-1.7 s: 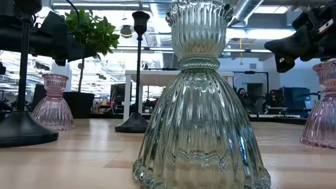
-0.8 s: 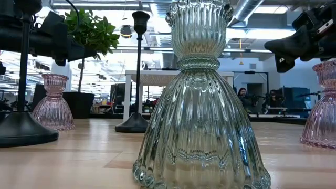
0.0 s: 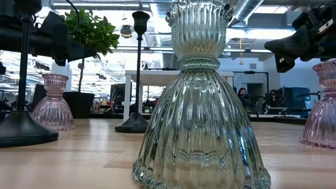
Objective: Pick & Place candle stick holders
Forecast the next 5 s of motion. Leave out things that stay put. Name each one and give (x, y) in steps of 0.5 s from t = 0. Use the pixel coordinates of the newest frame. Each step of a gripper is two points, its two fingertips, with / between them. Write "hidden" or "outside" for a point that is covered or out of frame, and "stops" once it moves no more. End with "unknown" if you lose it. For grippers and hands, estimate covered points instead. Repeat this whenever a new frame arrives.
robot's left gripper: (98, 53)/(98, 53) (98, 53)/(98, 53) (98, 53)/(98, 53) (98, 52)/(98, 52) (98, 52)/(98, 52) (99, 23)/(99, 23) (106, 17)/(106, 16) (71, 24)/(71, 24) (58, 32)/(58, 32) (49, 46)/(49, 46) (70, 62)/(67, 60)
robot's right gripper: (265, 46)/(265, 46) (265, 47)/(265, 47) (265, 46)/(265, 46) (264, 47)/(264, 47) (261, 43)/(261, 43) (259, 42)/(259, 42) (258, 44)/(258, 44) (257, 56)/(257, 56) (253, 64)/(253, 64) (249, 68)/(249, 68) (249, 66)/(249, 66)

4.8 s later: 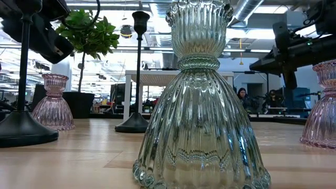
pink ribbed glass candle holder: (54, 102) (52, 102) (51, 102) (51, 102) (53, 101) (58, 101) (71, 82) (77, 63) (106, 51) (134, 39) (149, 51)
robot's left gripper: (62, 53)/(60, 52) (77, 73)/(72, 67) (67, 79)/(59, 67) (66, 89)/(60, 82) (64, 88)/(63, 86) (71, 79)/(70, 78) (78, 60)/(77, 59) (84, 44)/(84, 42) (109, 27)/(109, 26) (135, 23)/(135, 22) (151, 42)/(151, 42)

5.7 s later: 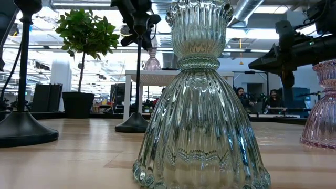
robot's left gripper: (151, 50)/(151, 50) (152, 56)/(153, 55) (150, 57)/(154, 55) (149, 41)/(152, 39) (152, 4)/(152, 3) outside outside outside outside outside outside
robot's right gripper: (248, 66)/(248, 66) (249, 66)/(249, 66) (248, 66)/(248, 66) (248, 66)/(248, 66) (248, 66)/(248, 66) (248, 66)/(248, 66) (248, 66)/(248, 66) (248, 65)/(248, 65) (248, 61)/(248, 61) (247, 60)/(247, 60) (248, 41)/(248, 41)

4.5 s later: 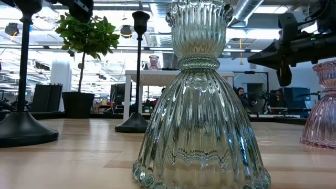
tall black candlestick holder: (136, 72) (136, 72) (136, 72) (136, 72) (136, 72) (136, 72) (136, 72) (136, 72) (137, 73) (138, 71) (149, 41)
robot's left gripper: outside outside (116, 33)/(116, 33) (123, 46)/(122, 46) (130, 62)/(127, 59) (139, 76)/(135, 68) (145, 80)/(141, 70) (151, 80)/(148, 71) (150, 76)/(150, 74) (151, 69)/(151, 68) (152, 39)/(152, 38)
robot's right gripper: (247, 59)/(247, 59) (248, 41)/(248, 41) stops

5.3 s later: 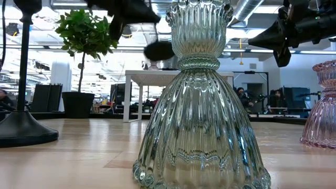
tall black candlestick holder: (157, 22) (164, 7) (172, 13) (176, 23) (180, 33) (181, 40) hidden hidden hidden hidden hidden
robot's left gripper: (162, 14)/(162, 13) outside (173, 10)/(173, 10) (183, 23)/(183, 23) (182, 36)/(182, 36) (178, 41)/(179, 41) (180, 51)/(181, 51) (182, 57)/(182, 57) (181, 57)/(183, 56) (180, 50)/(184, 50) (179, 39)/(185, 37)

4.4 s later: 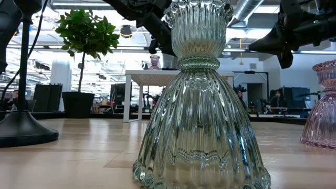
robot's left gripper: (180, 52)/(183, 51) (180, 43)/(186, 41) (182, 8)/(186, 4) outside outside outside outside outside stops
robot's right gripper: (249, 48)/(249, 48) (249, 48)/(249, 48) (249, 48)/(249, 48) (249, 48)/(249, 48) (249, 48)/(249, 48) (248, 46)/(248, 46) (249, 42)/(249, 42) (260, 42)/(260, 42) (271, 55)/(271, 55) (259, 74)/(256, 77) (241, 85)/(236, 94)

